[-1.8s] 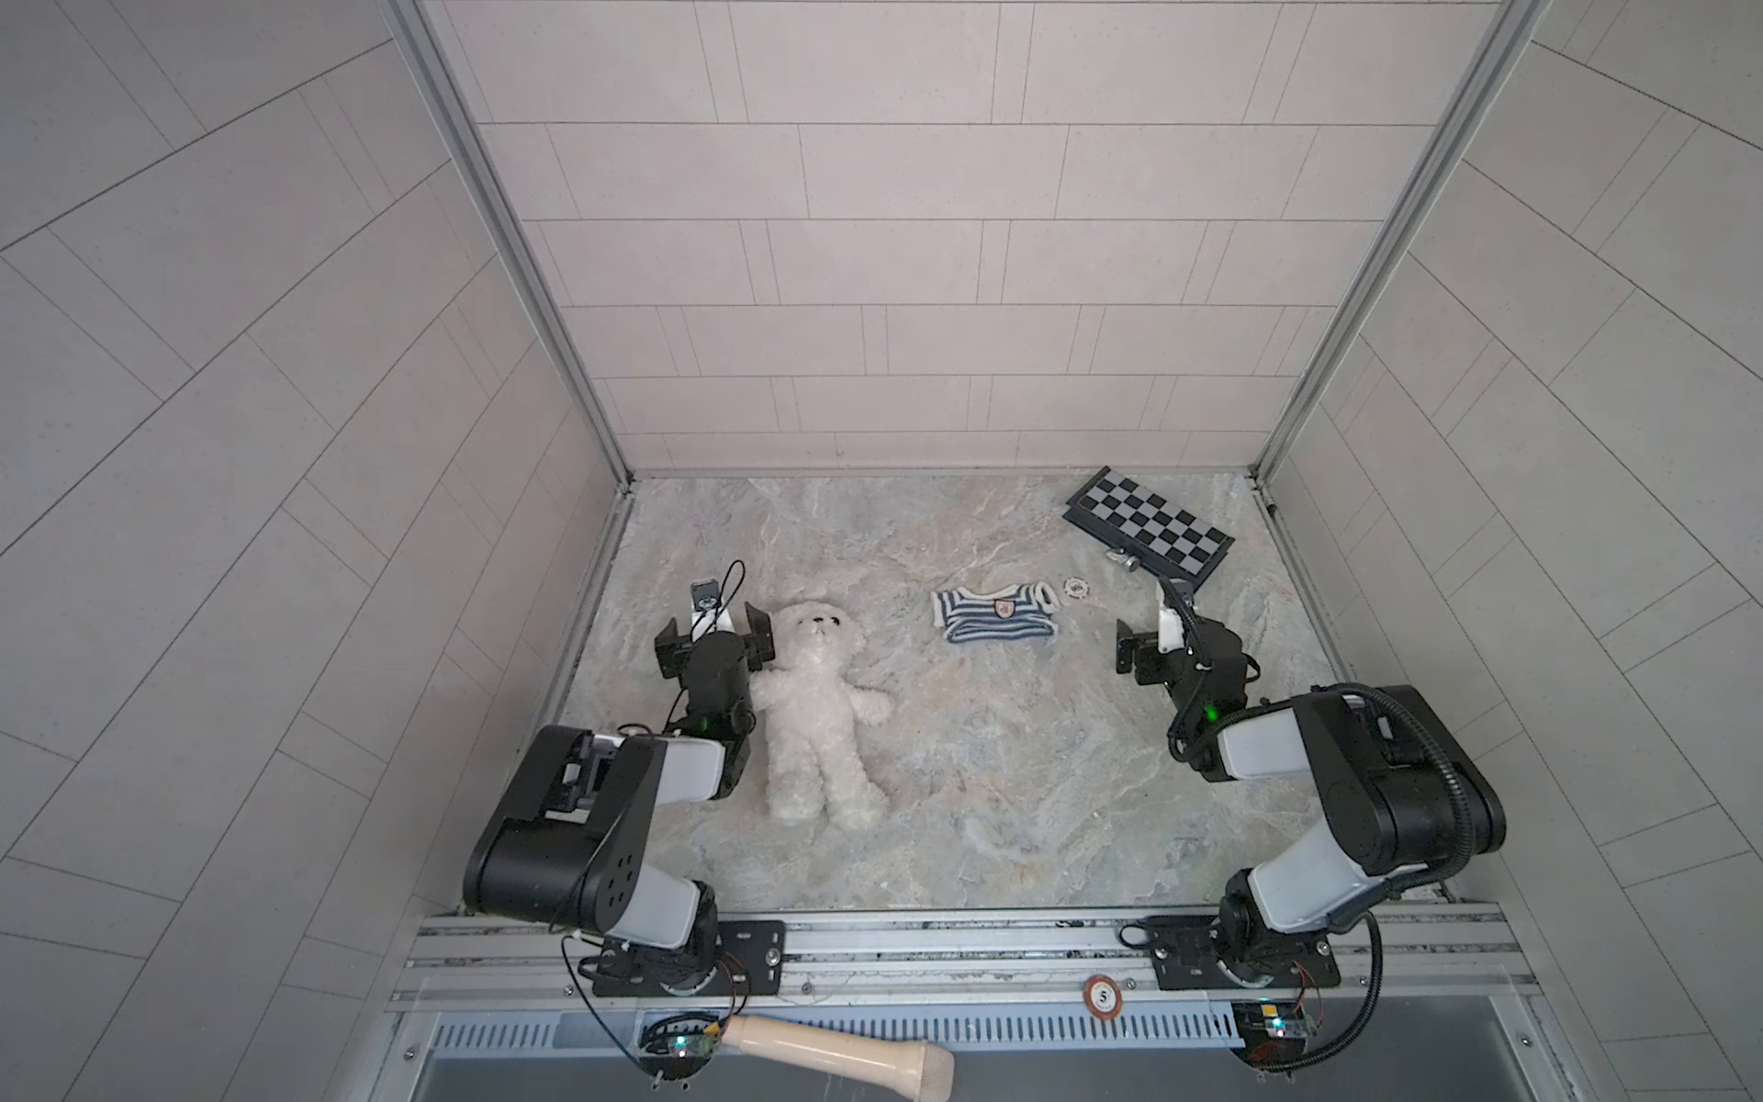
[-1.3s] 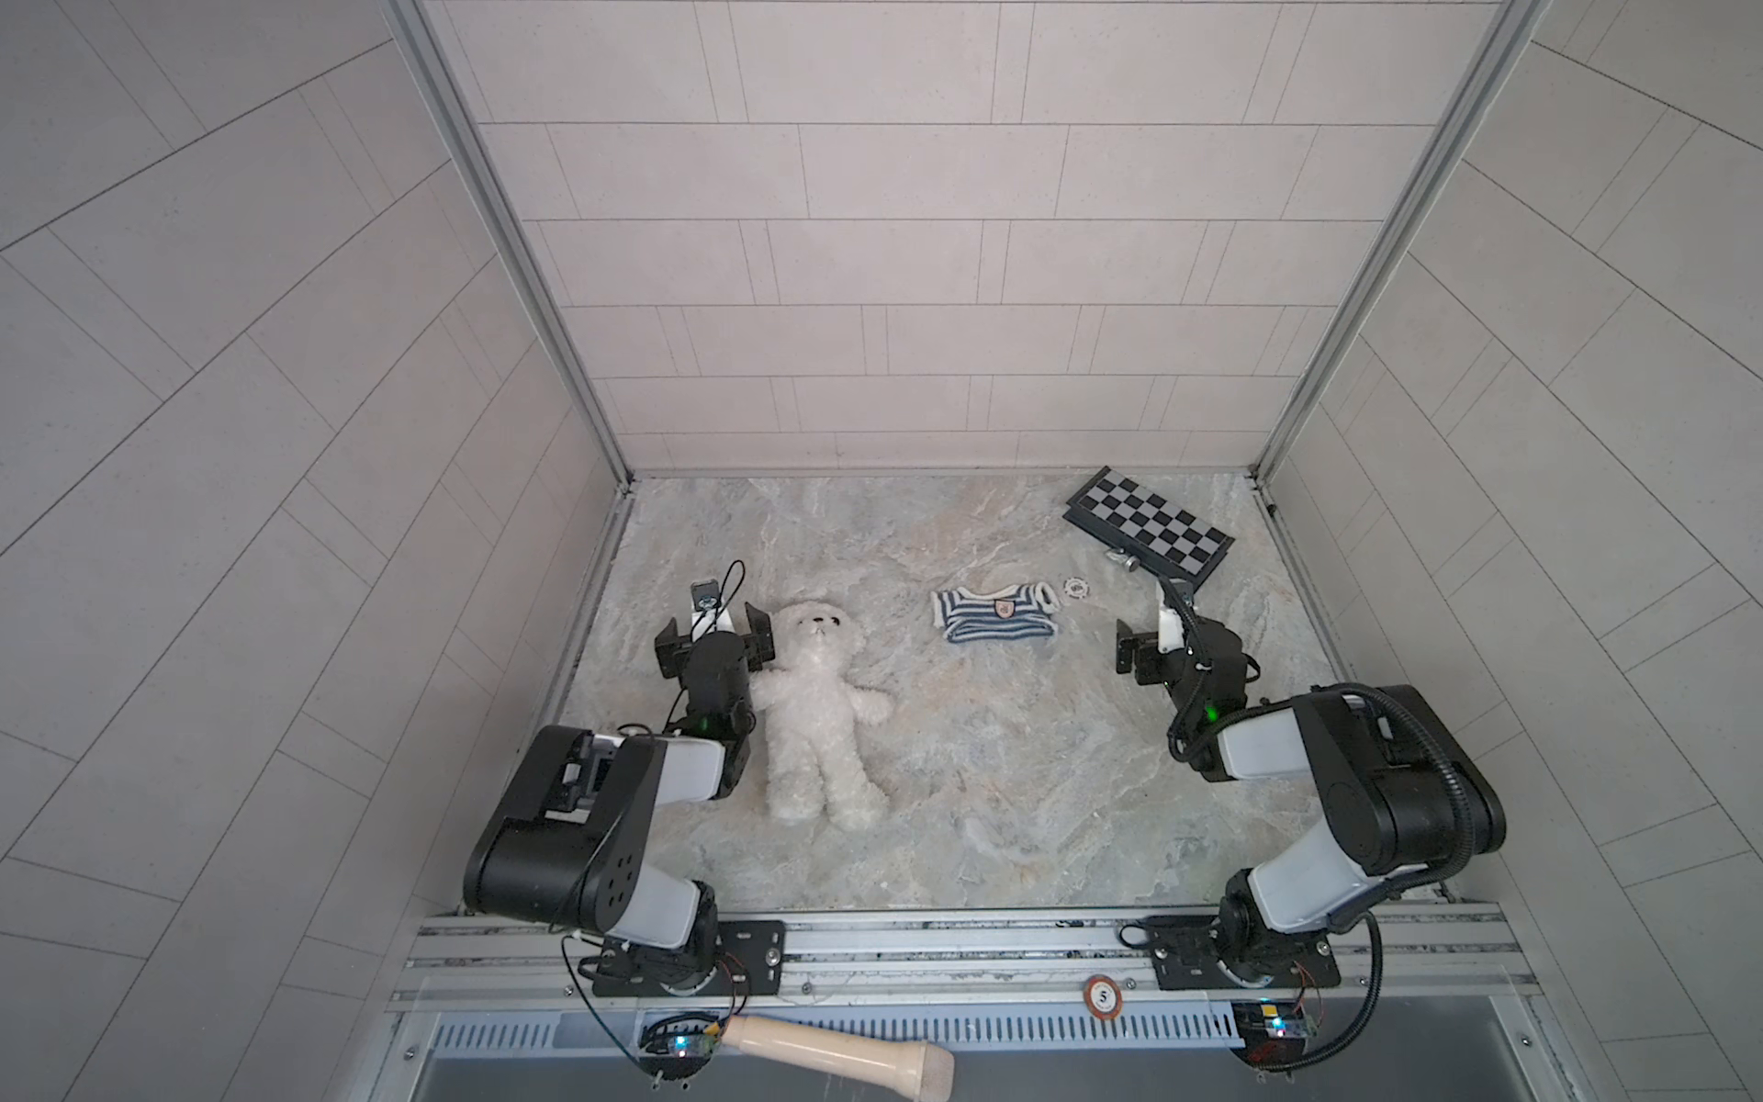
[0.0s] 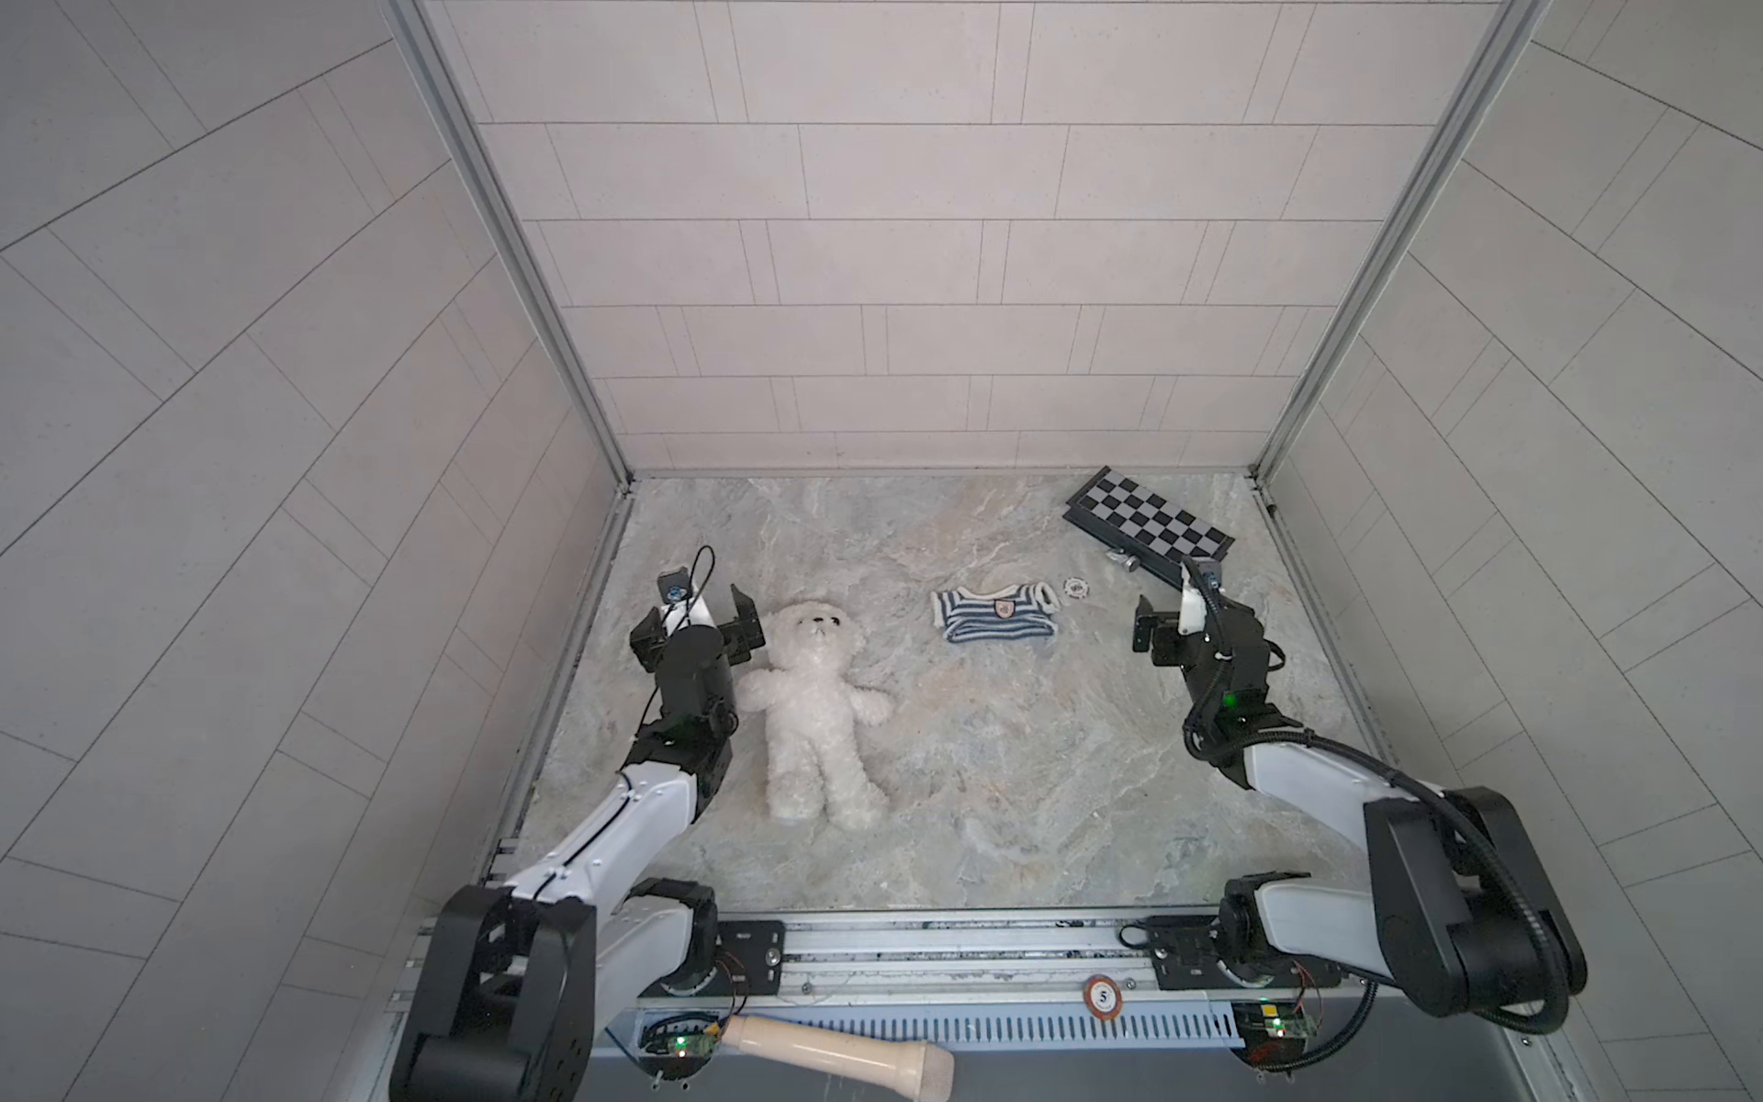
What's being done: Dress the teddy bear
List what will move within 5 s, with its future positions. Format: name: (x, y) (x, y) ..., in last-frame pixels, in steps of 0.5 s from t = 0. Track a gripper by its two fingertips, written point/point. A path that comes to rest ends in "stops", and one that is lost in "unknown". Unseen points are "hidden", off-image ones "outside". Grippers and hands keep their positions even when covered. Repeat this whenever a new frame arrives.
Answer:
white teddy bear: (815, 714) (815, 714) (815, 714) (815, 714) (815, 714) (815, 714) (822, 705) (824, 698) (888, 726) (907, 750) (909, 755)
blue and white striped sweater: (995, 612) (995, 612) (995, 612) (992, 616) (1000, 650) (1001, 672) (1002, 677) (1005, 680) (1030, 685) (1072, 700) (1072, 700)
left gripper: (653, 609)/(733, 584) (735, 628)/(782, 632) (818, 648)/(831, 680) (851, 658)/(851, 702) (851, 663)/(851, 709) (856, 684)/(856, 731) (874, 676)/(870, 718) (863, 694)/(853, 725) (921, 742)/(906, 769) (952, 756)/(931, 793) (976, 706)/(957, 749)
right gripper: (1143, 601)/(1135, 647) (1074, 604)/(1075, 644) (1005, 607)/(1016, 641) (982, 625)/(996, 654) (992, 671)/(1006, 700) (1001, 676)/(1013, 709) (1020, 677)/(1038, 715) (1034, 676)/(1057, 721) (1049, 666)/(1072, 715) stops

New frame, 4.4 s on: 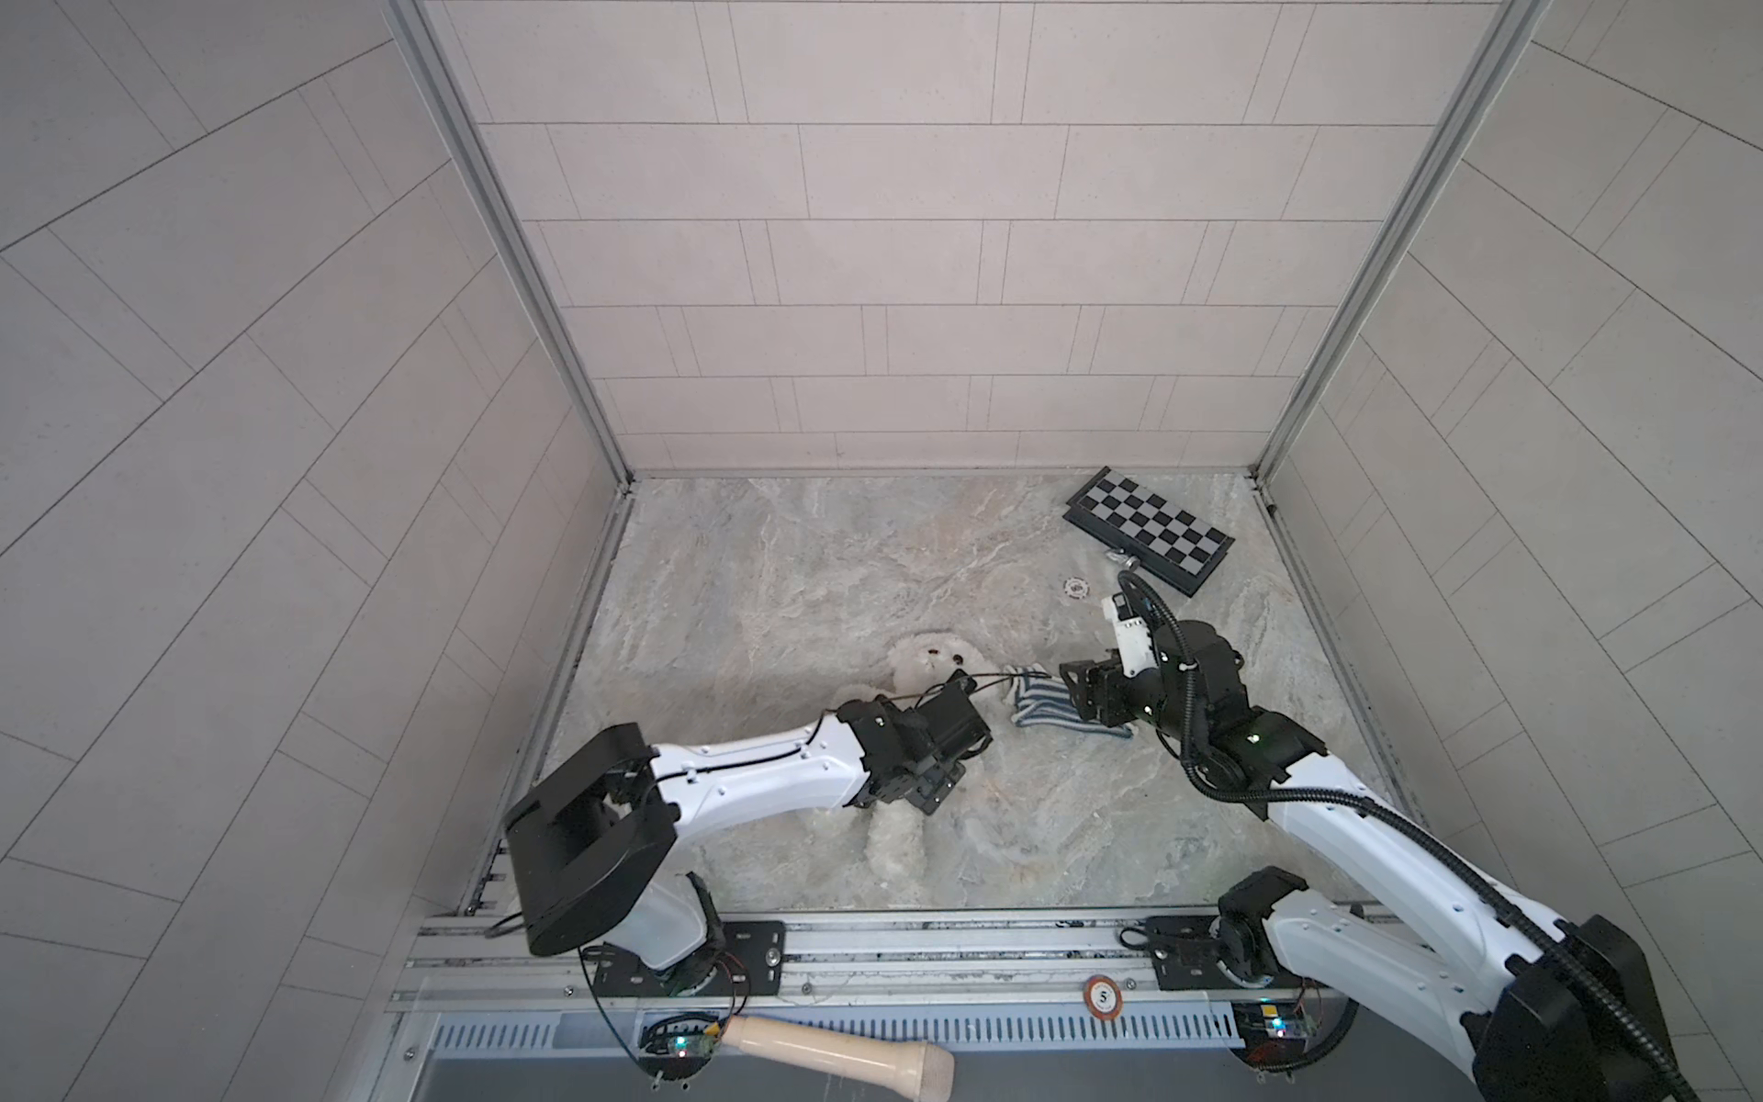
white teddy bear: (906, 749) (908, 754) (909, 755) (905, 743) (895, 739) (881, 741) (873, 737) (862, 733) stops
blue and white striped sweater: (1072, 700) (1072, 700) (1072, 700) (1070, 700) (1069, 700) (1069, 700) (1069, 698) (1044, 679) (1030, 671) stops
left gripper: (948, 766)/(926, 802) (972, 716)/(952, 758) (986, 705)/(967, 747) (965, 703)/(945, 739) (939, 698)/(923, 731) (911, 691)/(900, 725) (902, 687)/(891, 722) (887, 688)/(876, 723) stops
right gripper: (1061, 667)/(1080, 716) (1061, 667)/(1080, 716) (1055, 667)/(1077, 716) (1049, 669)/(1071, 716) (1046, 669)/(1066, 713) (1043, 671)/(1060, 710) (1022, 697)/(1038, 725) (980, 665)/(992, 682) (994, 656)/(1010, 683) stops

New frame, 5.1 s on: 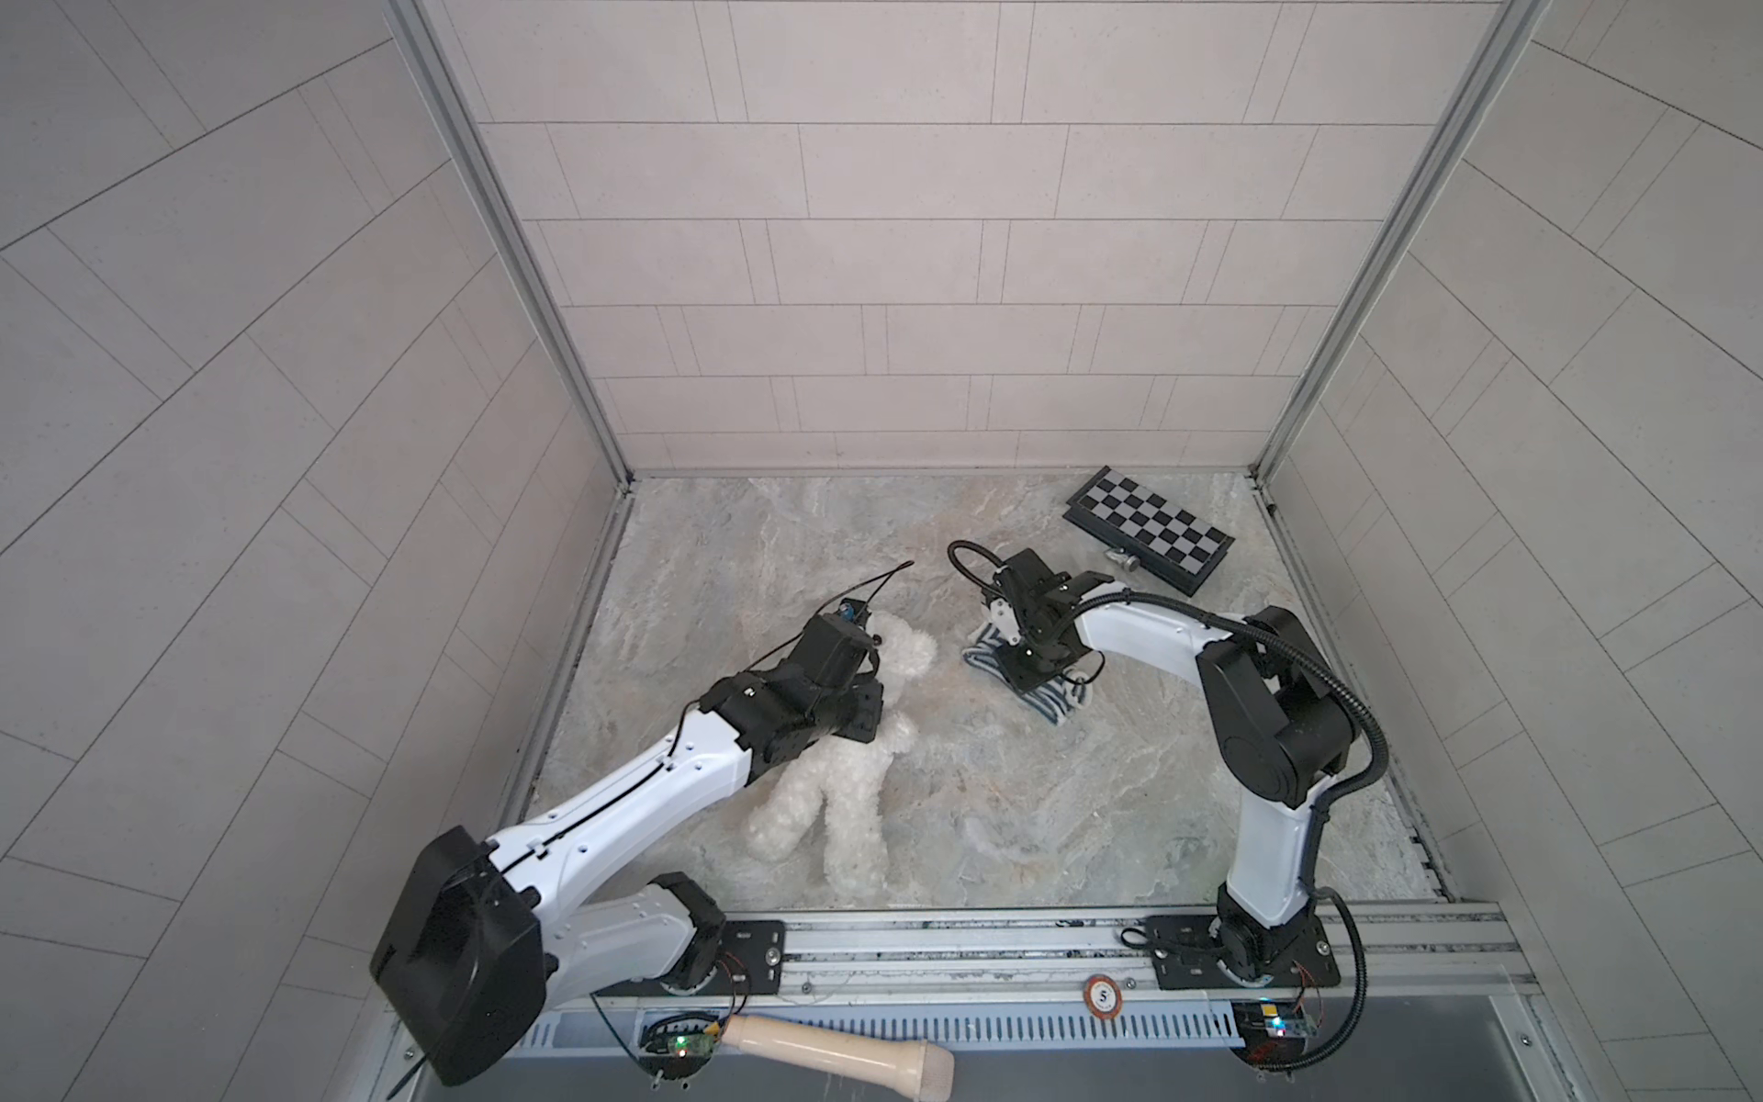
white teddy bear: (857, 744) (854, 747) (864, 744) (898, 774) (897, 776) (883, 759) (874, 741) (866, 731) (856, 730) stops
blue and white striped sweater: (1025, 669) (1025, 672) (1005, 675) (992, 686) (965, 661) (936, 626) (907, 616) (868, 624) (831, 643) (813, 654) (832, 653)
left gripper: (881, 700)/(871, 736) (879, 703)/(868, 738) (888, 703)/(877, 738) (923, 744)/(906, 777) (924, 749)/(905, 784) (900, 736)/(889, 769) (884, 711)/(887, 742) (860, 694)/(873, 712) (837, 698)/(850, 710) stops
right gripper: (1003, 664)/(1019, 692) (1003, 667)/(1019, 694) (1003, 645)/(1014, 672) (989, 653)/(997, 675) (960, 650)/(968, 666) (934, 652)/(942, 662) (910, 660)/(915, 669) (878, 678)/(883, 686) (851, 694)/(856, 702) (837, 708)/(842, 714) (843, 662)/(849, 670)

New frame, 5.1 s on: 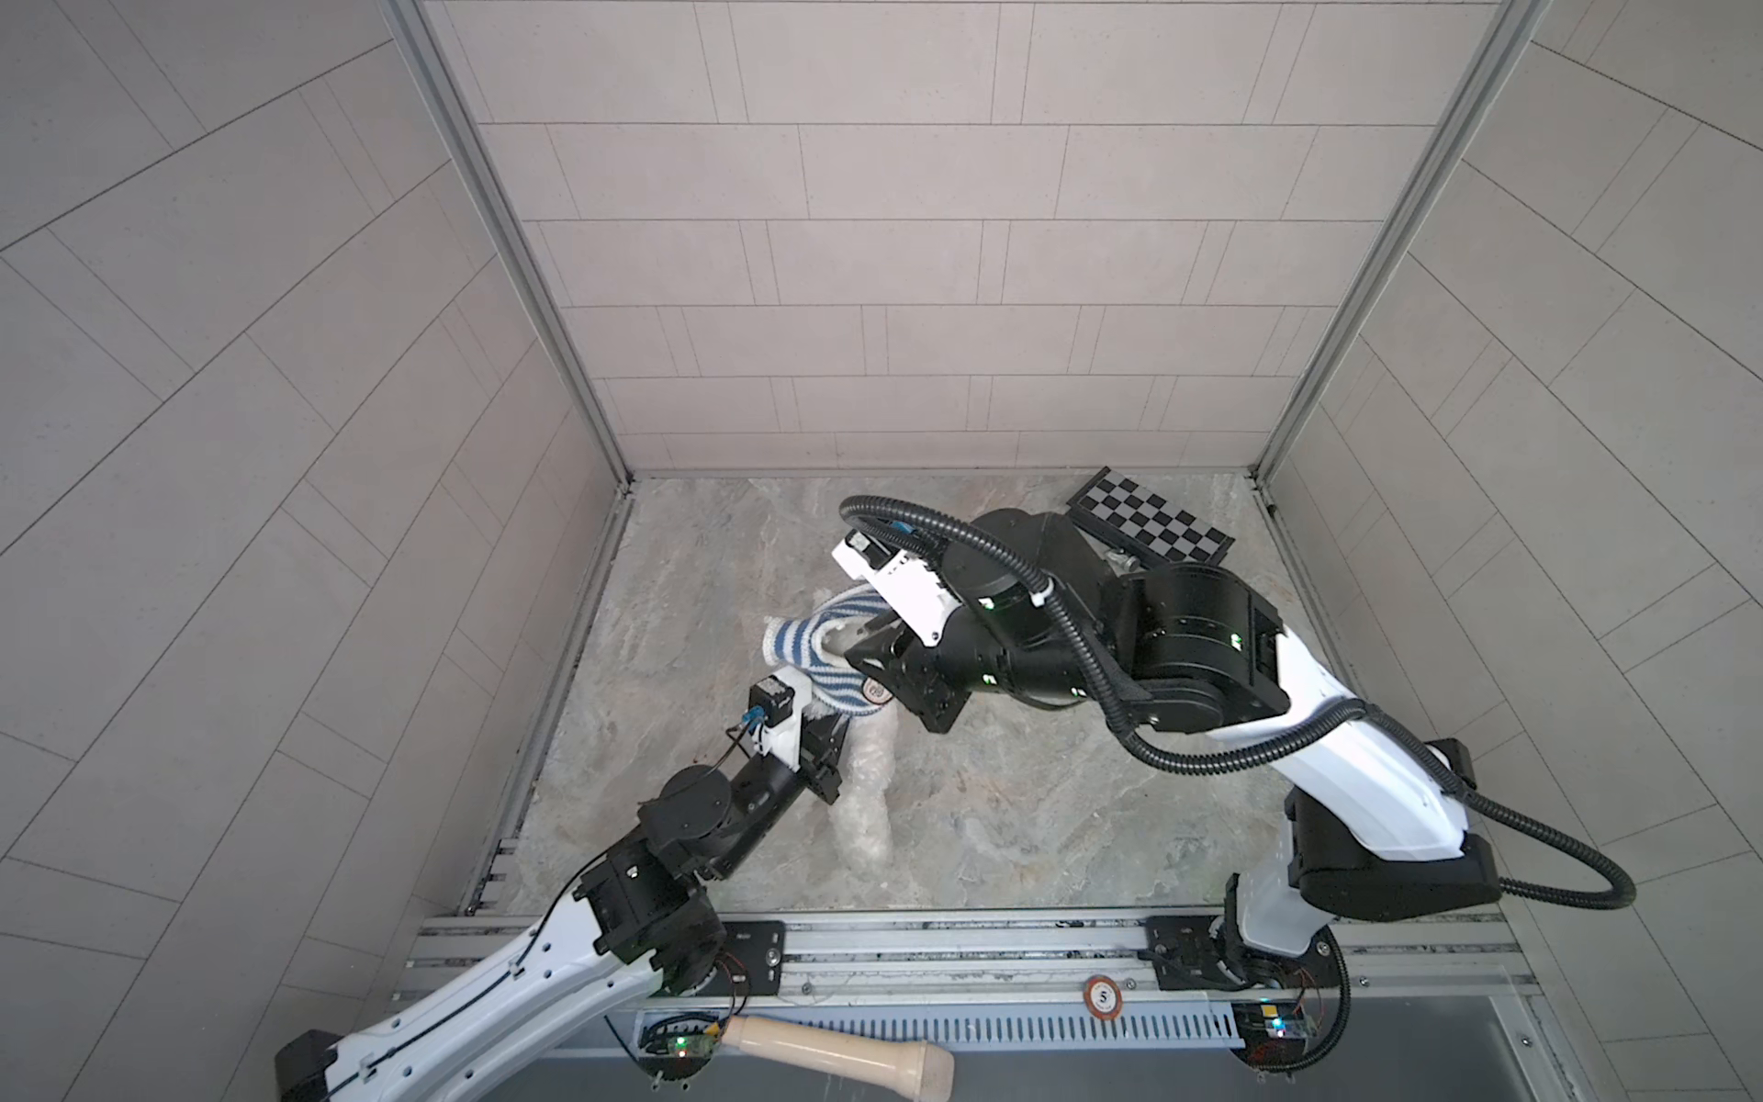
white teddy bear: (851, 730) (851, 730) (851, 730) (851, 730) (851, 730) (851, 730) (858, 728) (870, 723) (881, 719) (933, 668) (943, 675)
blue and white striped sweater: (837, 653) (841, 656) (845, 658) (848, 656) (844, 660) (845, 659) (854, 659) (862, 660) (871, 661) (957, 623) (970, 630)
left gripper: (829, 708)/(846, 716) (832, 709)/(849, 717) (832, 710)/(849, 719) (832, 711)/(849, 719) (832, 711)/(849, 719) (832, 711)/(849, 719) (829, 710)/(855, 721) (825, 707)/(865, 724) (821, 705)/(876, 727) (837, 694)/(855, 712) (901, 646)/(904, 652)
right gripper: (846, 650)/(851, 658) (859, 655)/(865, 666) (866, 644)/(874, 662) (868, 637)/(876, 656) (861, 653)/(869, 670) (864, 649)/(870, 660) (866, 645)/(872, 656) (872, 646)/(878, 656) (879, 647)/(884, 656) (984, 615)/(987, 626) (991, 616)/(994, 627)

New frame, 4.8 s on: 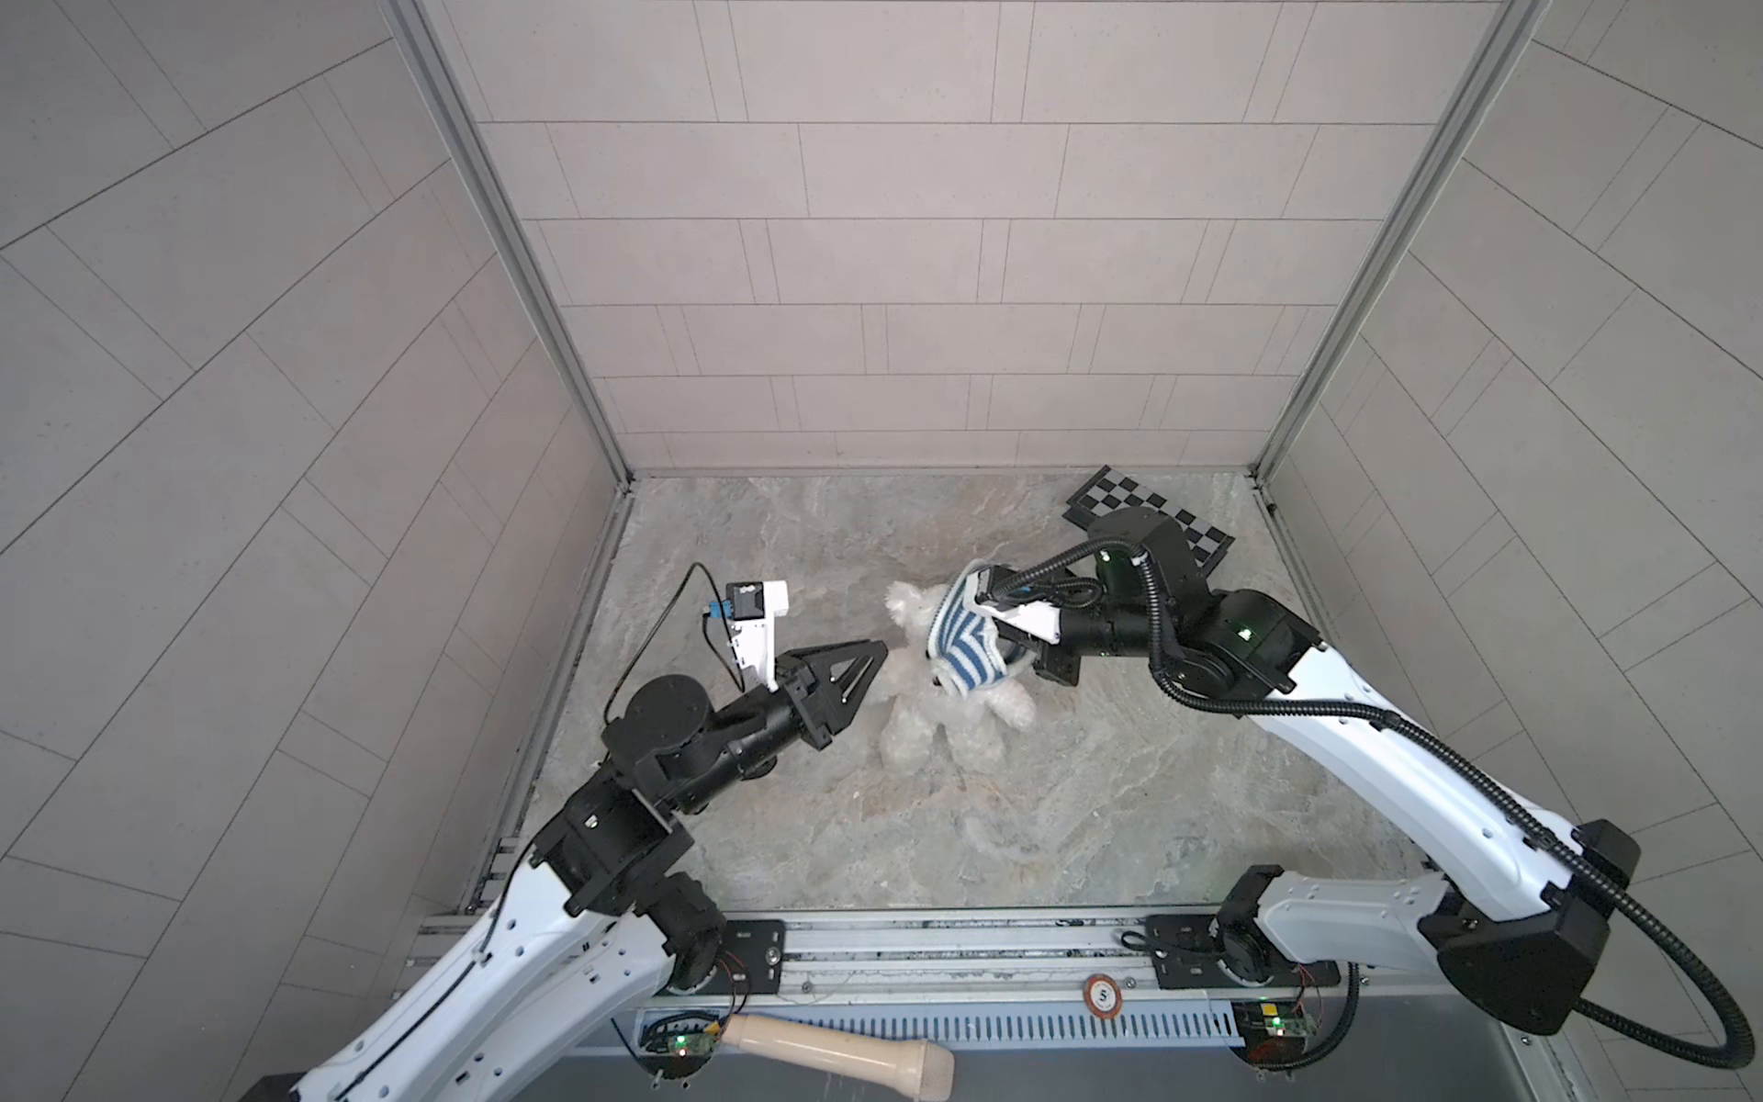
white teddy bear: (948, 680) (935, 666) (931, 661) (933, 663) (934, 664) (934, 685) (951, 702) (976, 711) (981, 707) stops
left gripper: (884, 645)/(887, 650) (926, 649)/(928, 654) (945, 650)/(948, 656) (942, 650)/(943, 656) (937, 653)/(937, 658) (895, 634)/(895, 640) (884, 647)/(884, 652) (888, 672)/(888, 678) (896, 672)/(896, 678) (905, 672)/(905, 678) (911, 671)/(911, 677)
right gripper: (992, 617)/(995, 628) (990, 615)/(992, 626) (995, 614)/(997, 625) (990, 624)/(993, 633) (986, 631)/(989, 639) (986, 656)/(989, 664) (990, 663)/(993, 671) (995, 658)/(998, 666) (1001, 652)/(1003, 660) (1007, 646)/(1009, 654) (1014, 644)/(1016, 652)

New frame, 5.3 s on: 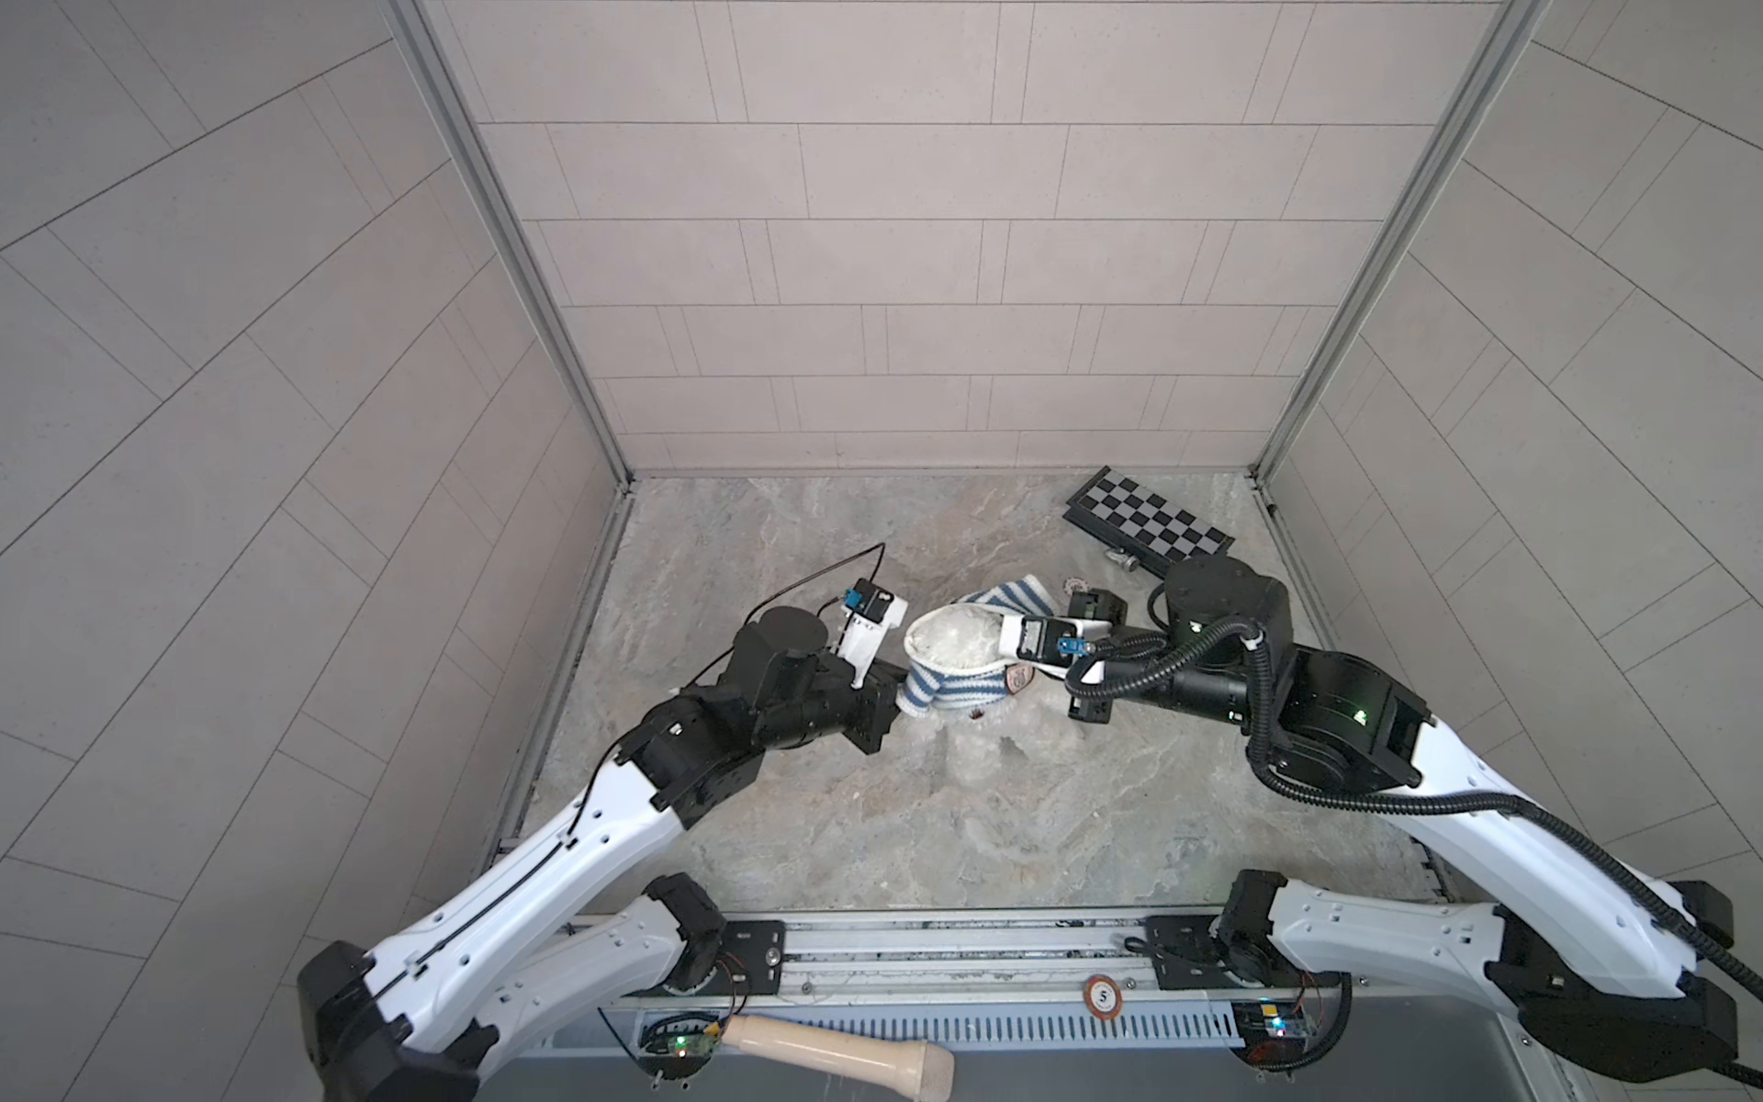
white teddy bear: (992, 694) (983, 669) (972, 689) stops
left gripper: (909, 669)/(909, 675) (851, 680)/(892, 719) (920, 623)/(955, 670) (959, 635)/(983, 679) (974, 649)/(984, 674) (971, 655)/(973, 662) (956, 648)/(959, 653) (956, 649)/(959, 655) (952, 650)/(954, 656) stops

